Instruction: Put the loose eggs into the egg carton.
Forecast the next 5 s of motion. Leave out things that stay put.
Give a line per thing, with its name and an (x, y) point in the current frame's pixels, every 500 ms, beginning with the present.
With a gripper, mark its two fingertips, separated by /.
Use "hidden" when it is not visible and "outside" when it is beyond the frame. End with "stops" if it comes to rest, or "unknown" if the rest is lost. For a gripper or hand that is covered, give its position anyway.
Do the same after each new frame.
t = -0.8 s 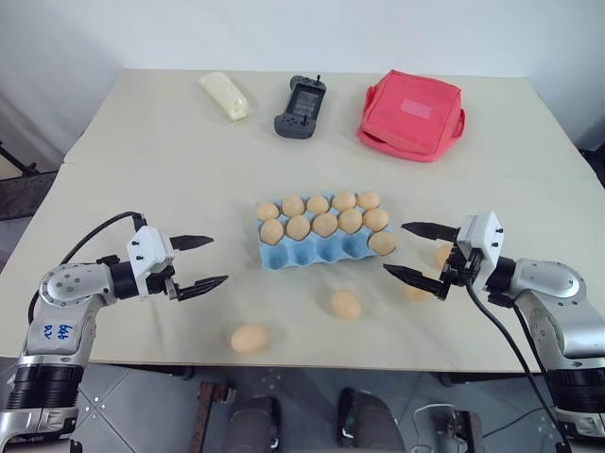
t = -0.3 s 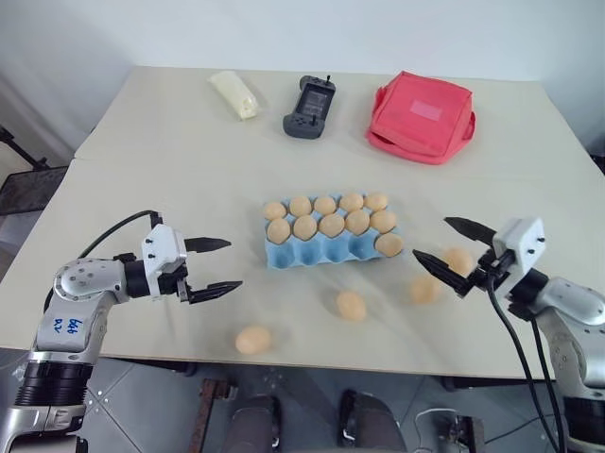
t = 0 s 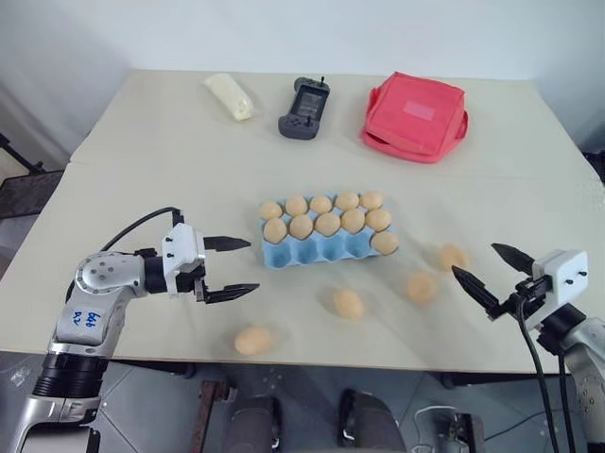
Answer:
brown egg: (453, 259) (452, 254) (414, 250) (375, 245) (361, 243) (358, 241) (355, 241) (354, 241) (352, 241) stops
brown egg: (422, 288) (419, 284) (421, 285) (424, 286) (426, 288) (422, 283) (404, 266) (360, 251) (327, 246) stops
left gripper: (251, 243)/(260, 285) (252, 245)/(262, 287) (245, 244)/(256, 283) (237, 242)/(251, 280) (237, 239)/(251, 277) (241, 238)/(254, 276) (236, 237)/(251, 275) (235, 238)/(250, 276) (235, 240)/(251, 277) (231, 244)/(246, 281) (233, 252)/(245, 291)
right gripper: (492, 244)/(452, 266) (468, 237)/(434, 249) (441, 226)/(410, 246) (414, 215)/(387, 244) (425, 232)/(400, 265) (427, 252)/(406, 285) (398, 249)/(383, 277) (351, 229)/(337, 260) (367, 230)/(350, 266) (440, 260)/(420, 297) (386, 269)/(371, 308)

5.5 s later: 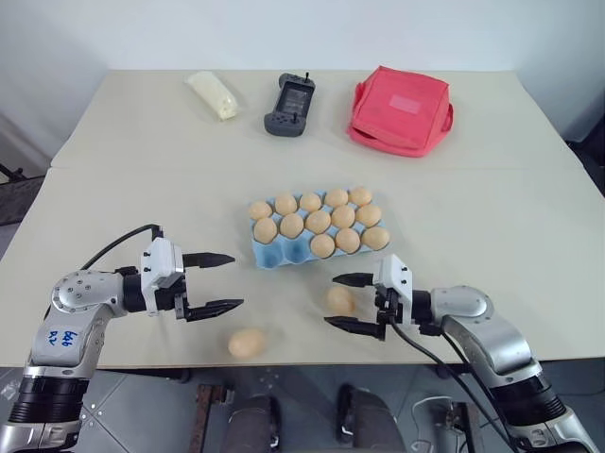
brown egg: (347, 240) (345, 239) (343, 239) (342, 239) hidden hidden (332, 237) (332, 236) (335, 236) stops
brown egg: (322, 245) (320, 245) (318, 245) (316, 244) stops
brown egg: (340, 301) (343, 295) (345, 289) (340, 282) (318, 269) (297, 257) (282, 249) stops
brown egg: (247, 343) (245, 343) (244, 343) (243, 343) (241, 343) (239, 344) (237, 345) (237, 344) (242, 348) (248, 331) (255, 292)
left gripper: (235, 260)/(244, 301) (233, 260)/(243, 301) (230, 260)/(241, 301) (230, 261)/(241, 300) (229, 263)/(240, 302) (228, 265)/(240, 304) (225, 260)/(237, 299) (211, 281)/(212, 325) (234, 313)/(230, 361) (260, 303)/(258, 349) (263, 260)/(268, 299)
right gripper: (332, 279)/(323, 319) (333, 278)/(327, 313) (337, 275)/(332, 314) (331, 265)/(324, 306) (306, 244)/(297, 286) (282, 224)/(271, 265) (313, 227)/(304, 268) (370, 255)/(367, 299) (373, 264)/(373, 312) (367, 264)/(365, 313) (363, 264)/(359, 312)

